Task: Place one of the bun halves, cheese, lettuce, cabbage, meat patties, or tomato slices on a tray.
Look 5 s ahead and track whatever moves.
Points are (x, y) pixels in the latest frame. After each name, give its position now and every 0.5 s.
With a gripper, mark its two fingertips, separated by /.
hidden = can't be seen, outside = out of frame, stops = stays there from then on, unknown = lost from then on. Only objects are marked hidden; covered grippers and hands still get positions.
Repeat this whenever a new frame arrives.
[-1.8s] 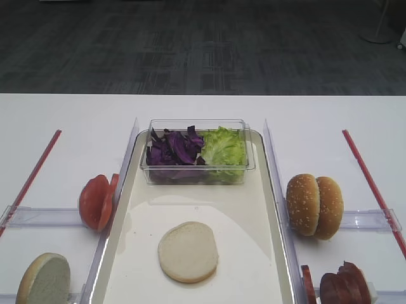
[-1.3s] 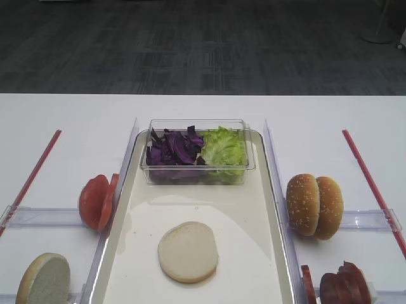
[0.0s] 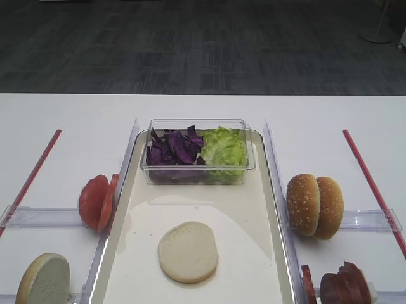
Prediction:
green lettuce leaf: (223, 151) (223, 151) (223, 151) (223, 151) (223, 151) (223, 151) (223, 151) (223, 151) (223, 150) (223, 145) (222, 140)
robot's right gripper: outside (392, 97)/outside (308, 93)/(339, 91) (255, 93)/(284, 92) (222, 99)/(249, 99) (212, 127)/(235, 125) (212, 137)/(235, 134) (208, 142)/(230, 140) (211, 154)/(232, 151) (219, 152)/(228, 151) (219, 141)/(221, 141)

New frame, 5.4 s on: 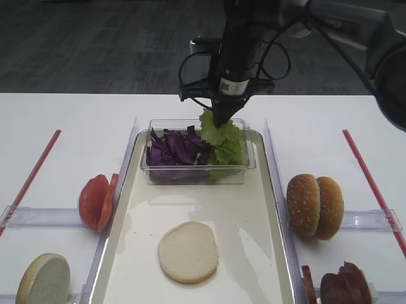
green lettuce leaf: (222, 137) (221, 141) (217, 157) (208, 192) (199, 226) (193, 249) stops
robot's right gripper: (217, 124)/(219, 124) (216, 106)/(218, 106) (209, 147)/(211, 146) (187, 206)/(190, 205) (179, 220)/(181, 219) (181, 229)/(183, 227) (179, 238)/(182, 237) (180, 242)/(185, 239) (167, 247)/(193, 231) (153, 226)/(181, 210) (151, 218)/(180, 203)

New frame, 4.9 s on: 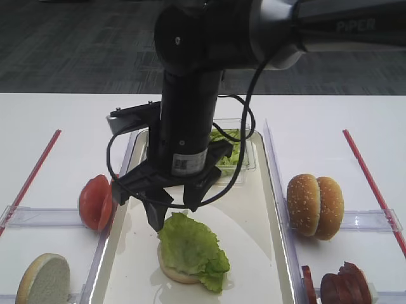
robot's right gripper: (156, 227)/(185, 211) (160, 168)/(189, 162) (218, 129)/(244, 126) (314, 104)/(342, 104) (380, 107)/outside outside outside outside outside outside outside

